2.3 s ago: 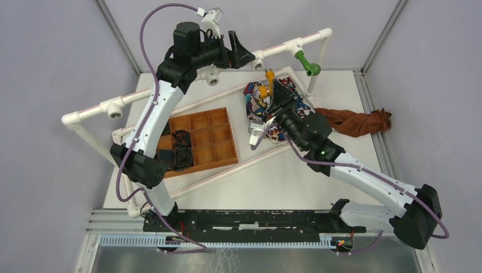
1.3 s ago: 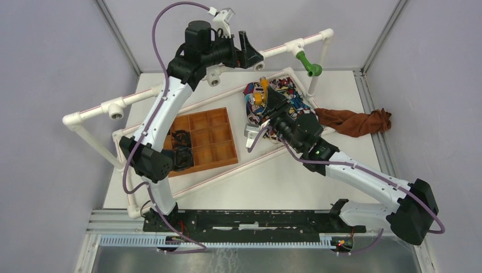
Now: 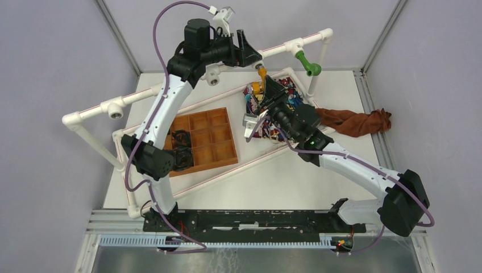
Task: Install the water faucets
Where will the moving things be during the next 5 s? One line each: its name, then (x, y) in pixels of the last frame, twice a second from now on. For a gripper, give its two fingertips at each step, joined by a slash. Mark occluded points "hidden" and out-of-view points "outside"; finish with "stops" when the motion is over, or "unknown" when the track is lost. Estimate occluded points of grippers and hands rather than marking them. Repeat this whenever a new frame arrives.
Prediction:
orange faucet: (261, 83) (261, 81) (258, 81) (257, 79) (258, 78) (258, 78) (259, 78) (261, 78) (260, 76) (259, 73) (263, 71)

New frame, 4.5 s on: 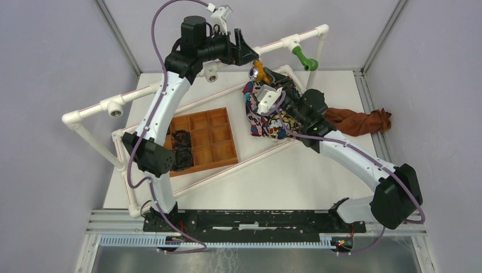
orange faucet: (259, 73) (263, 71) (266, 69) stops
robot's right gripper: (261, 73)/(264, 68) (261, 72)/(266, 68) (261, 71)/(267, 68) (262, 70)/(266, 70) (261, 69)/(264, 71) (261, 70)/(262, 72) (263, 69)/(268, 73) (261, 67)/(275, 68) (269, 59)/(278, 59) (264, 62)/(280, 60) (265, 63)/(274, 62)

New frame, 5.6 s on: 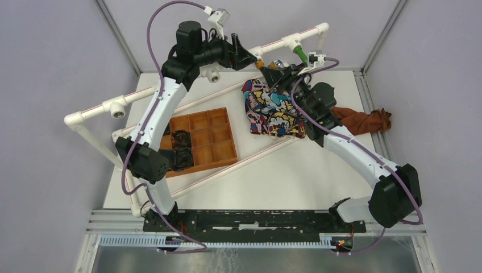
robot's right gripper: (263, 66)/(270, 65) (262, 64)/(268, 65) (264, 63)/(267, 68) (265, 65)/(266, 71) (265, 65)/(266, 75) (264, 67)/(270, 80) (276, 76)/(288, 82) (291, 92)/(315, 79) (277, 110)/(289, 87) (276, 96)/(276, 83) (274, 80)/(273, 71)

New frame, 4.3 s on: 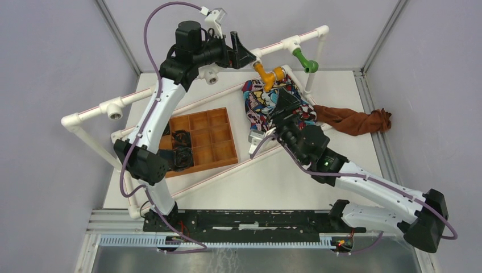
orange faucet: (270, 76) (269, 76) (269, 76) (267, 77) (265, 78) (263, 79) stops
robot's left gripper: (238, 54)/(253, 57) (238, 54)/(253, 56) (238, 54)/(253, 56) (236, 52)/(252, 54) (237, 53)/(252, 55) (237, 52)/(252, 55) (237, 52)/(252, 55) (237, 53)/(252, 56) (237, 53)/(252, 56) (236, 55)/(252, 56) (224, 49)/(242, 48)
robot's right gripper: (276, 104)/(280, 88) (273, 88)/(271, 77) (273, 77)/(273, 71) (271, 75)/(273, 68) (264, 84)/(272, 77) (258, 83)/(263, 82) (258, 81)/(259, 83) (261, 76)/(262, 81) (273, 88)/(276, 93) (284, 74)/(309, 56) (264, 106)/(271, 85)

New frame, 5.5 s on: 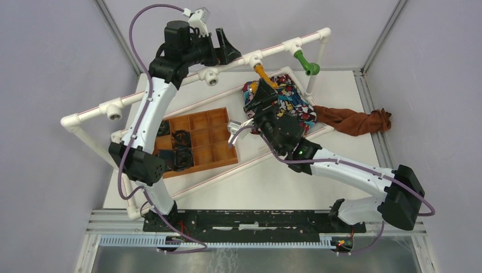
orange faucet: (263, 81) (261, 79) (261, 77) (267, 73) (269, 74) stops
robot's right gripper: (262, 93)/(261, 78) (261, 82)/(261, 75) (259, 82)/(264, 75) (263, 77)/(270, 75) (263, 75)/(266, 76) (263, 83)/(279, 86) (283, 89)/(308, 72) (280, 96)/(283, 83) (270, 83)/(265, 75) (271, 77)/(269, 74) (270, 79)/(270, 76)

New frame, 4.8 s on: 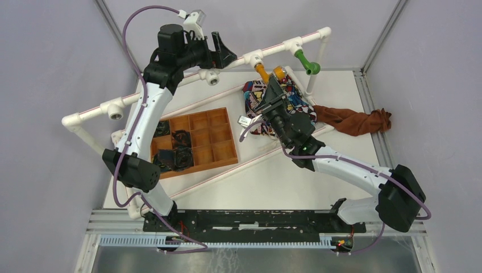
orange faucet: (270, 77) (268, 77) (264, 77) (261, 78) (262, 78) (263, 78) (263, 78) (263, 78) (263, 78) (263, 78) (258, 73)
robot's left gripper: (218, 55)/(236, 56) (218, 54)/(236, 55) (218, 53)/(236, 54) (217, 54)/(235, 56) (217, 55)/(235, 56) (215, 53)/(233, 53) (206, 50)/(225, 48) (208, 53)/(226, 52) (212, 57)/(230, 56) stops
robot's right gripper: (271, 78)/(270, 76) (268, 79)/(270, 75) (262, 80)/(267, 78) (255, 81)/(266, 77) (275, 83)/(289, 79) (277, 82)/(304, 64) (260, 110)/(258, 96) (265, 94)/(259, 84) (266, 85)/(260, 75) (263, 79)/(260, 75) (257, 75)/(262, 68)

